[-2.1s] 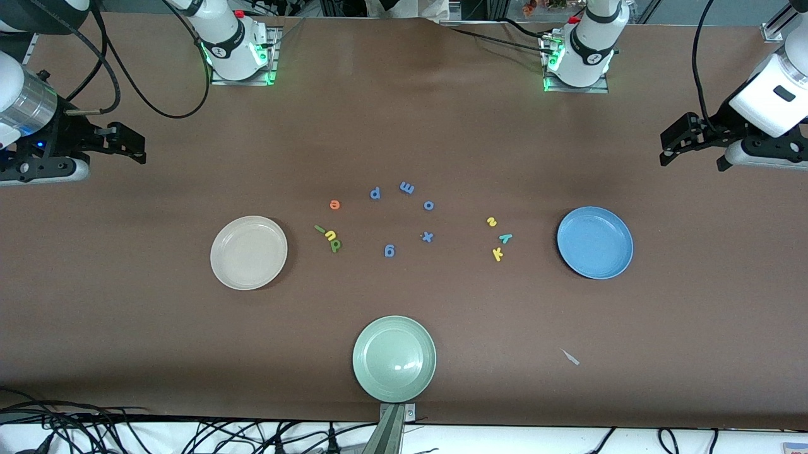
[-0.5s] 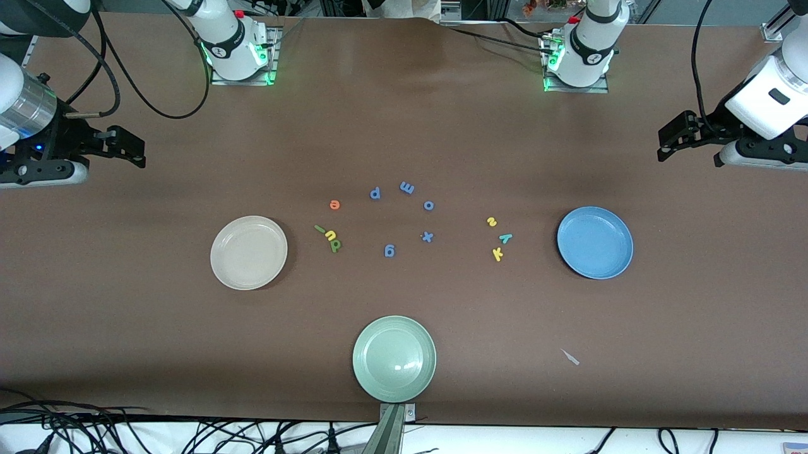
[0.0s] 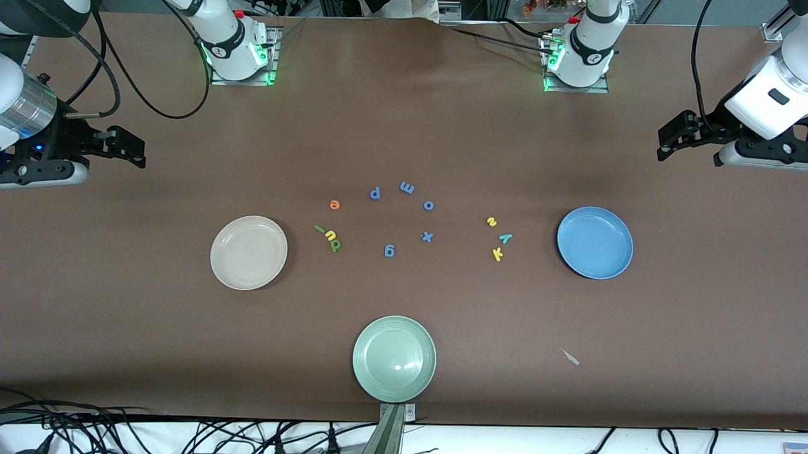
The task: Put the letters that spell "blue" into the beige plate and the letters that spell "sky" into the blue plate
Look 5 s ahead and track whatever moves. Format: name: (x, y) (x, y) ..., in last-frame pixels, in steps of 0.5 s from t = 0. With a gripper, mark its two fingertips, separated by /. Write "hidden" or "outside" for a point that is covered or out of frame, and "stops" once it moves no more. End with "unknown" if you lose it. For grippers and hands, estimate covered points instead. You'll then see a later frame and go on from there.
robot's left gripper: (660, 156)/(712, 161) (660, 156)/(712, 161) (661, 156)/(713, 161) (662, 156)/(713, 161) (662, 156)/(713, 161) (662, 157)/(714, 161) (666, 158)/(718, 162) (660, 160)/(711, 164) (615, 179)/(660, 186) (531, 219)/(569, 216) (488, 243)/(520, 235)

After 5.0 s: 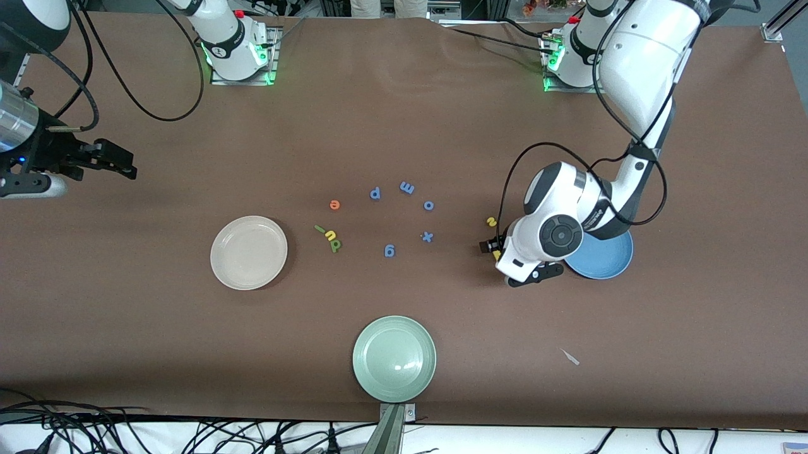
yellow letter k: (497, 253) hidden hidden hidden hidden hidden hidden (601, 253) stops
robot's left gripper: (488, 244)/(520, 235) (482, 249)/(504, 244) (484, 252)/(500, 249) (492, 257)/(500, 255) (536, 246)/(545, 244) (592, 242)/(602, 241) (547, 236)/(580, 237) (509, 233)/(542, 245) (493, 228)/(521, 244) (495, 229)/(520, 245) (501, 235)/(509, 240)
robot's right gripper: (85, 176)/(133, 175) (134, 185)/(180, 179) (206, 207)/(248, 202) (281, 209)/(317, 208) (306, 196)/(338, 197) (319, 196)/(350, 197) (322, 199)/(348, 199) (326, 201)/(344, 201) (328, 204)/(339, 203) (323, 210)/(334, 210) (321, 210)/(333, 210)

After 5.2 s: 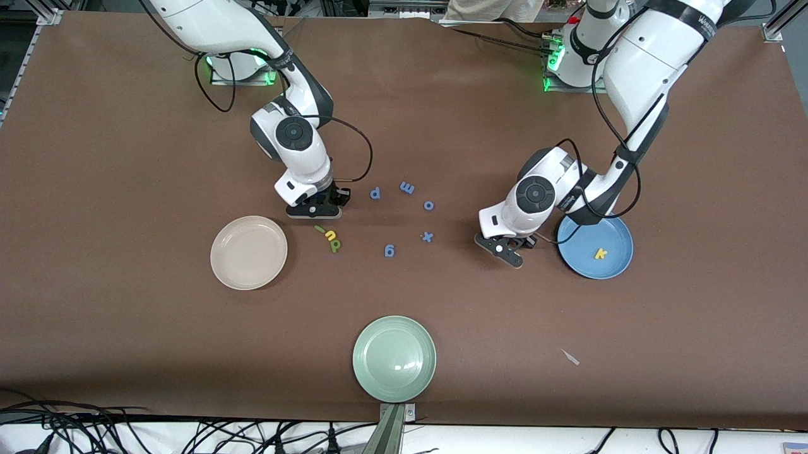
robot's left gripper: (502, 236)/(509, 240) (517, 237)/(523, 241) (505, 235)/(523, 246) (495, 239)/(519, 254) (503, 246)/(511, 251) (538, 251)/(547, 256) (571, 244)/(589, 255) (533, 231)/(564, 248) (468, 216)/(501, 215) (471, 225)/(500, 219) (476, 228)/(501, 220)
robot's right gripper: (324, 208)/(336, 209) (327, 207)/(340, 207) (328, 206)/(339, 206) (329, 206)/(338, 206) (299, 221)/(309, 220) (247, 243)/(257, 240) (261, 238)/(284, 233) (311, 223)/(334, 218) (319, 230)/(337, 216) (312, 234)/(329, 219) (314, 233)/(328, 221)

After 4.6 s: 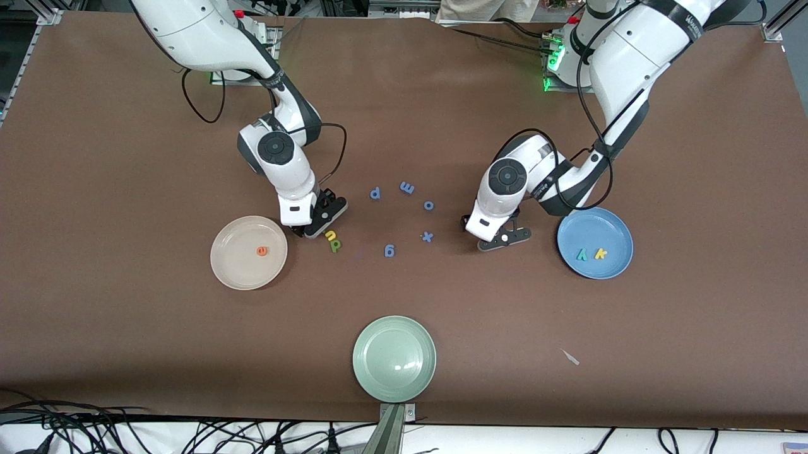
robot's left gripper: (472, 228)/(499, 220) (477, 227)/(501, 220) (485, 226)/(492, 224) (520, 229)/(528, 227) (570, 235)/(581, 235) (558, 236)/(593, 236) (572, 231)/(614, 228) (591, 193)/(639, 191) (633, 160)/(683, 164) (629, 161)/(678, 165) (643, 165)/(692, 167)
robot's right gripper: (311, 234)/(328, 219) (315, 233)/(328, 222) (320, 230)/(325, 226) (307, 236)/(311, 233) (260, 247)/(265, 244) (256, 249)/(272, 238) (307, 235)/(325, 228) (320, 239)/(339, 230) (323, 240)/(341, 231) (327, 239)/(338, 233) (325, 239)/(333, 234)

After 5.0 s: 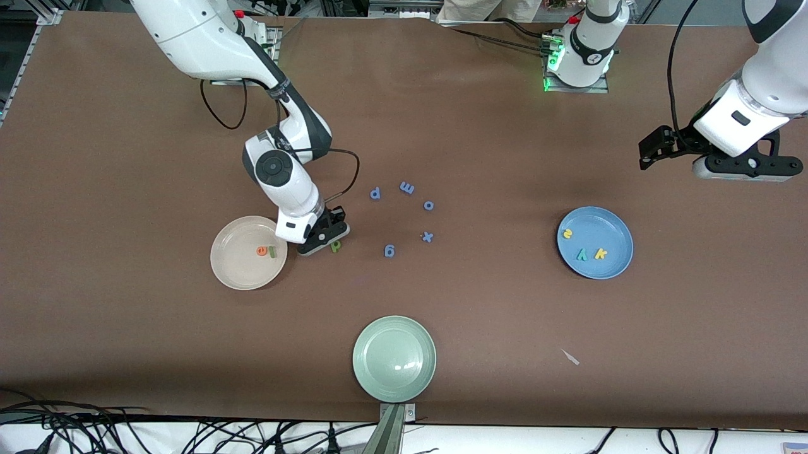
green letter b: (336, 246) (336, 246) (336, 246) (336, 246) hidden hidden hidden hidden hidden (247, 253) (247, 253)
robot's right gripper: (325, 239)/(333, 234) (267, 256)/(275, 250) (252, 259)/(273, 246) (305, 256)/(327, 246) (320, 252)/(342, 244) (328, 249)/(347, 243) (333, 249)/(342, 246) (301, 254)/(310, 250) (229, 250)/(242, 244) (202, 240)/(235, 226) (125, 182)/(174, 166)

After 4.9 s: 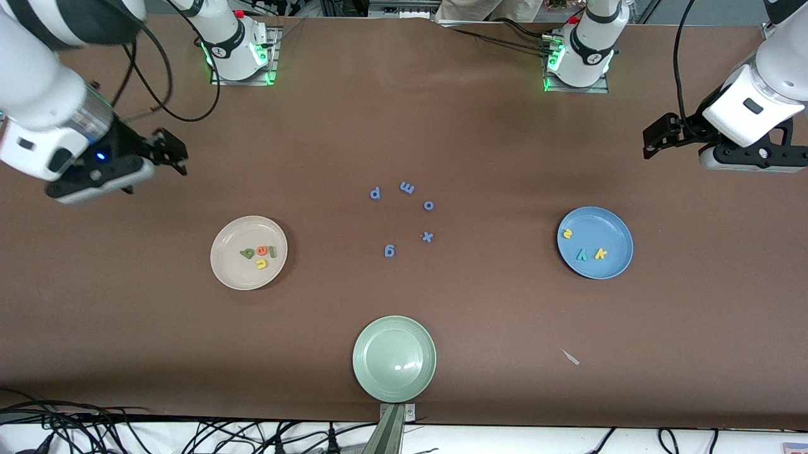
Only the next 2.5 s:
robot's right gripper: (133, 189)/(182, 172) (100, 177)/(150, 163) (89, 177)/(139, 165) stops

